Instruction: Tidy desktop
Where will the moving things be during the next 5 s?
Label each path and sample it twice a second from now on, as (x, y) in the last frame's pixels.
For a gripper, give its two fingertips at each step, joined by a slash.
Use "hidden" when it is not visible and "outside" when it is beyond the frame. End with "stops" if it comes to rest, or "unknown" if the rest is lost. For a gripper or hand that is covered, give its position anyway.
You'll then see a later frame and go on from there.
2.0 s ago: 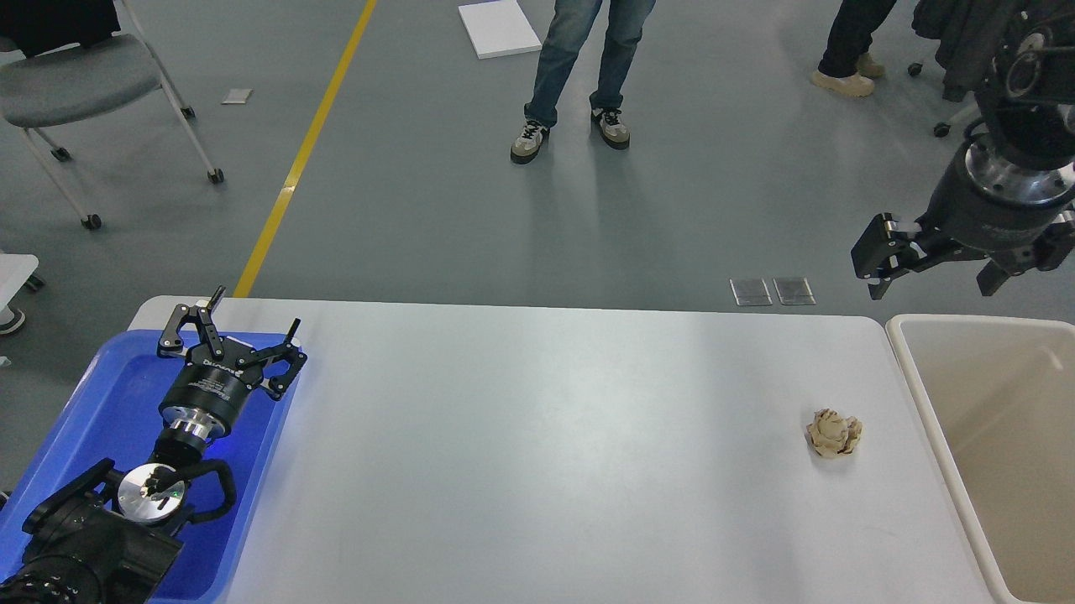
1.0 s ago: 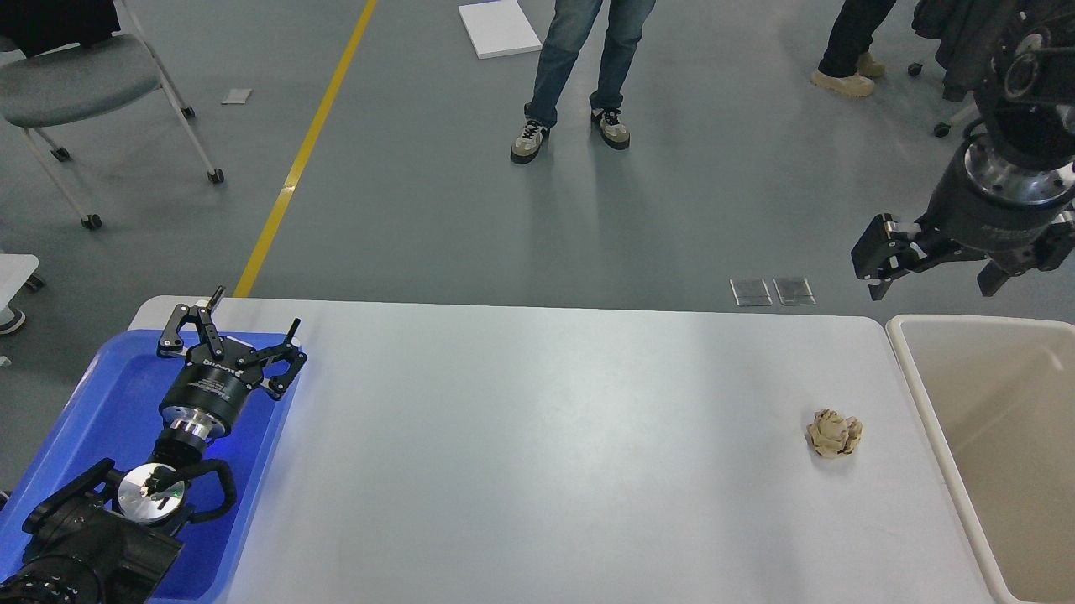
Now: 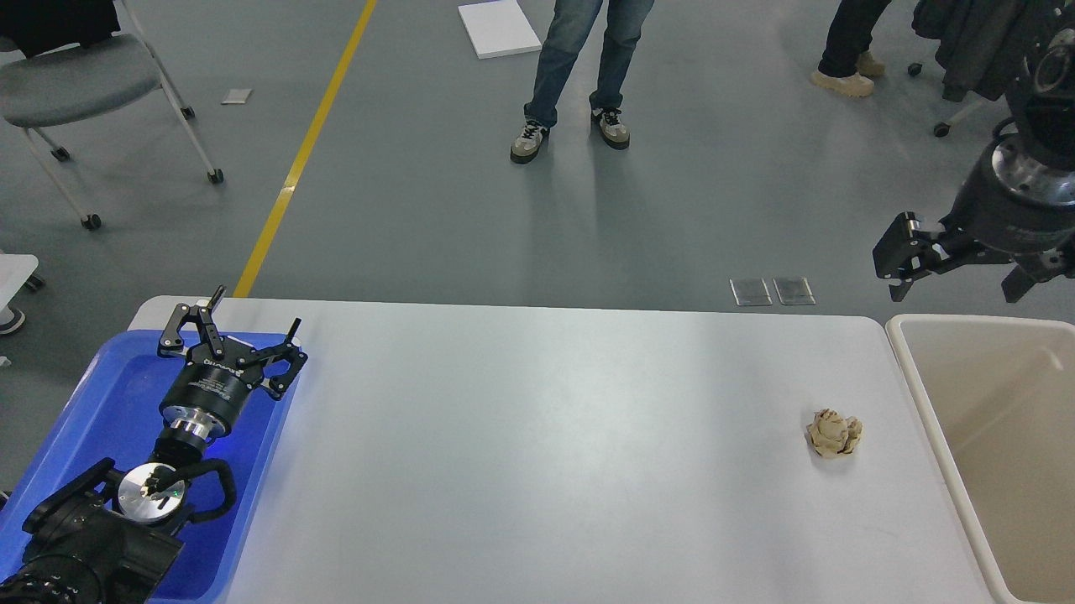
robot's right gripper: (880, 276)/(980, 281) (886, 275)/(987, 281) (870, 286)/(967, 295) (807, 346)/(889, 363) (804, 338)/(875, 364) (812, 354)/(880, 383) (817, 370)/(885, 400) (814, 374)/(878, 404) (817, 388)/(877, 422) (817, 394)/(876, 428) (810, 401)/(868, 435)

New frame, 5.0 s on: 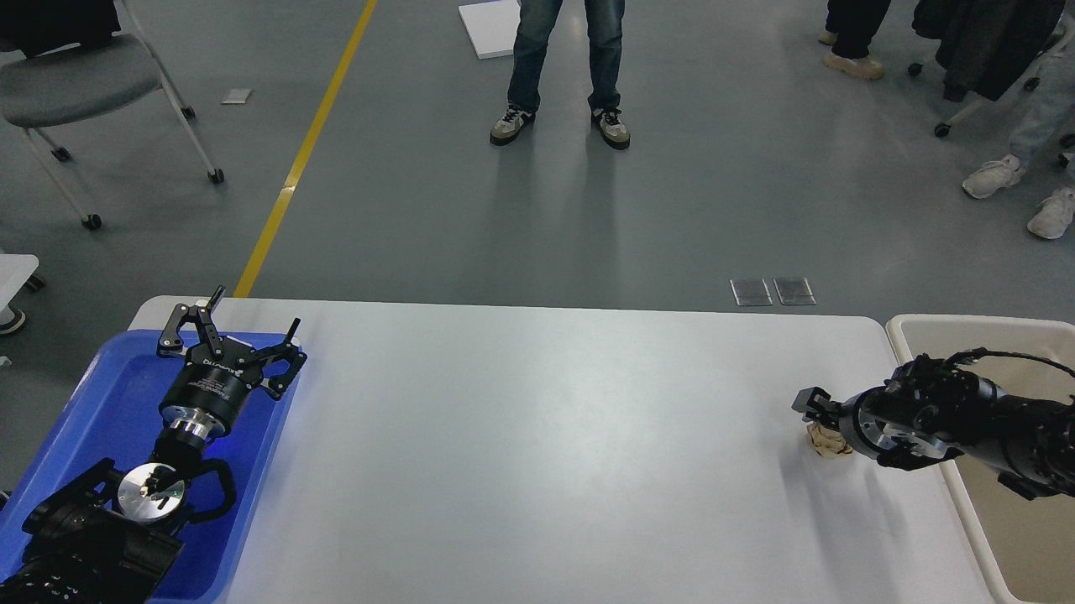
crumpled brown paper ball: (833, 433) (833, 433) (829, 434) (844, 407) (888, 347) (937, 278) (986, 209) (1026, 180) hidden hidden hidden
robot's right gripper: (809, 401)/(867, 435) (819, 417)/(836, 427) (822, 423)/(822, 423) (833, 393)/(833, 393) (881, 335)/(881, 335) (917, 271)/(917, 271) (984, 179)/(984, 179) (1064, 147)/(1064, 147) outside outside outside

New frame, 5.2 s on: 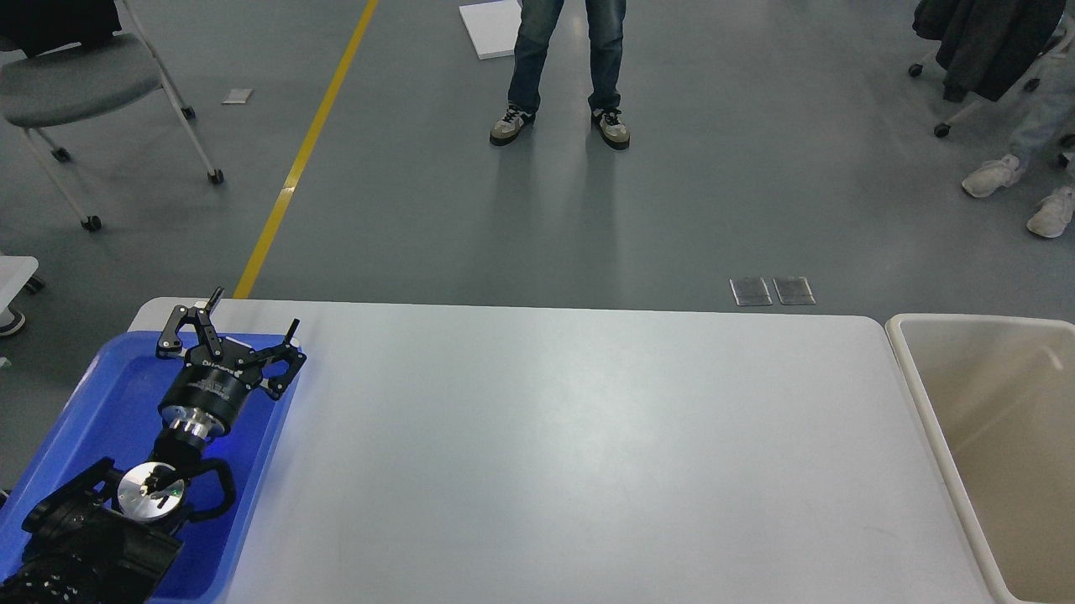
robot's right gripper: outside outside outside outside outside outside outside outside/(1071, 303) (996, 208)/(966, 275) (913, 243)/(873, 301) (898, 255)/(843, 300)

